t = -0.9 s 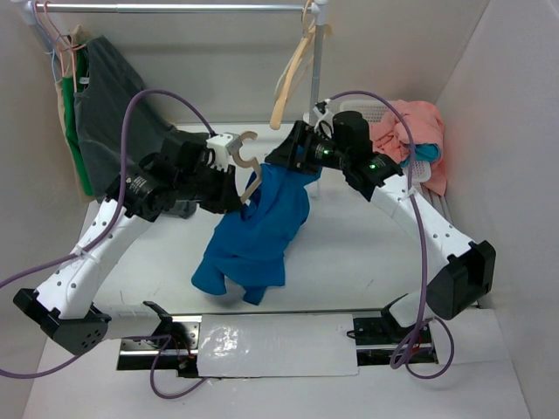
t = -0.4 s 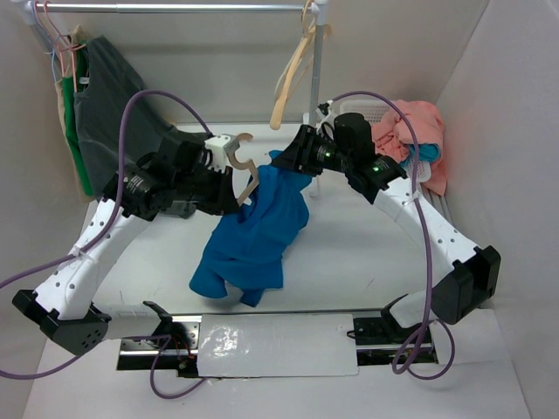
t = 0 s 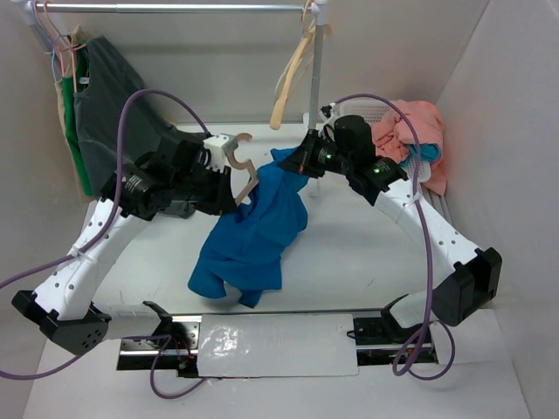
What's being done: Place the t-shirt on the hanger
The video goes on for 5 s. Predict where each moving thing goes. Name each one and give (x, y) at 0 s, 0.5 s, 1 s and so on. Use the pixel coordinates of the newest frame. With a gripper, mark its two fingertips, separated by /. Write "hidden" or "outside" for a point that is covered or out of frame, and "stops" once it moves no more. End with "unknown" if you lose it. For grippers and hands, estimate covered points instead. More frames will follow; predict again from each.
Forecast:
blue t-shirt: (252, 228) (250, 221) (240, 212) (230, 208) (225, 204) (226, 216) (218, 230) (208, 208) (189, 152) (165, 144) (162, 145)
beige hanger with wide hook: (249, 182) (248, 176) (233, 160) (221, 151) (211, 146) (204, 160) (190, 167) (175, 127) (141, 73) (111, 62) (107, 61)
robot's left gripper: (234, 207)/(236, 208) (228, 203)/(230, 204) (216, 190)/(218, 191) (202, 181)/(205, 181) (198, 181)/(201, 182) (190, 176)/(193, 176) (179, 216)/(182, 217) (176, 148)/(179, 148) (152, 100)/(155, 100) (111, 81)/(114, 80) (112, 81)/(115, 80)
robot's right gripper: (281, 164)/(281, 164) (301, 140)/(301, 140) (301, 173)/(320, 177) (275, 231)/(298, 226) (272, 229)/(272, 229) (314, 178)/(315, 178) (310, 209)/(335, 209) (317, 185)/(343, 187) (327, 153)/(357, 157) (327, 130)/(356, 136) (319, 133)/(347, 140)

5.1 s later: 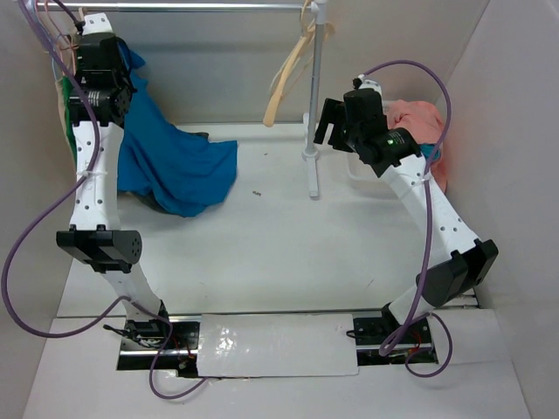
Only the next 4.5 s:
blue t-shirt: (162, 145) (156, 136) (149, 132) (149, 132) (148, 132) (145, 130) stops
beige hanger with wide hook: (107, 61) (92, 49) (81, 50) (82, 51) (83, 50) (81, 50) (85, 51) (88, 53) stops
robot's left gripper: (111, 81)/(114, 81) (99, 65)/(102, 64) (78, 69)/(81, 68) (81, 68)/(84, 67) (89, 69)/(92, 69) (75, 72)/(78, 71) (57, 79)/(94, 69) (113, 116)/(151, 114) (191, 208)/(219, 207) (210, 222)/(239, 224)
robot's right gripper: (318, 133)/(346, 140) (314, 135)/(342, 141) (312, 136)/(339, 143) (310, 137)/(337, 144) (310, 137)/(337, 144) (309, 137)/(336, 144) (308, 139)/(336, 146) (314, 165)/(343, 171) (323, 203)/(353, 208) (328, 211)/(358, 217)

